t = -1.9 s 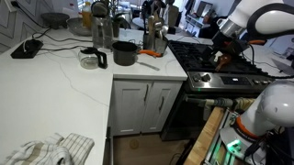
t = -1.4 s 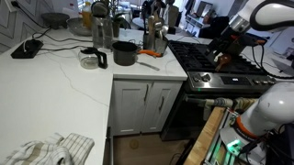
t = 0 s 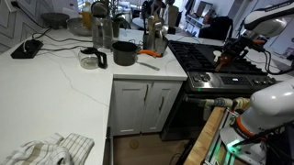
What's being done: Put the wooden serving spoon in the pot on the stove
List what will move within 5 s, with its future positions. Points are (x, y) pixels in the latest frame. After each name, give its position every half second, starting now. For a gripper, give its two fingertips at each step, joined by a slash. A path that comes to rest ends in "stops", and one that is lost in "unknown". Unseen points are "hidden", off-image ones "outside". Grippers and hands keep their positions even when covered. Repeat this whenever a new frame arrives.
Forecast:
wooden serving spoon: (223, 61) (223, 61) (223, 61) (222, 61) (221, 61) (220, 62) (220, 62) (220, 61) (222, 60) (223, 59) (226, 55)
gripper: (233, 61)/(222, 56) (232, 61)/(222, 55) (231, 62)/(221, 56) (227, 64)/(218, 58) (223, 65)/(216, 61) (221, 64)/(216, 61) (220, 64)/(215, 62) (219, 65)/(216, 64) (220, 64)/(219, 64) (223, 62)/(222, 61) (225, 59)/(224, 59)

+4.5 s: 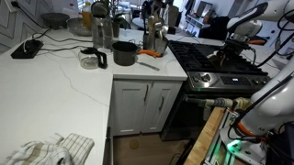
wooden serving spoon: (223, 59) (226, 55) (232, 48) (235, 45) (235, 44) (235, 43) (234, 43) (233, 43) hidden hidden hidden
gripper: (223, 61)/(222, 61) (225, 59)/(224, 58) (233, 50)/(232, 50) (236, 47)/(235, 46) (236, 46)/(235, 46) (235, 44)/(234, 43) (238, 43)/(238, 42) (238, 43)/(236, 41) (238, 43)/(233, 38) (243, 39)/(237, 33) (248, 34)/(239, 28)

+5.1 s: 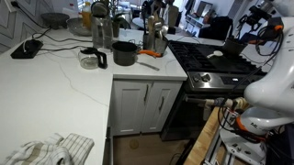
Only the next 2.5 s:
gripper: (247, 34)/(238, 29) (243, 39)/(232, 35) (241, 38)/(231, 33) (226, 35)/(216, 32) (214, 39)/(205, 39) (216, 41)/(210, 45)

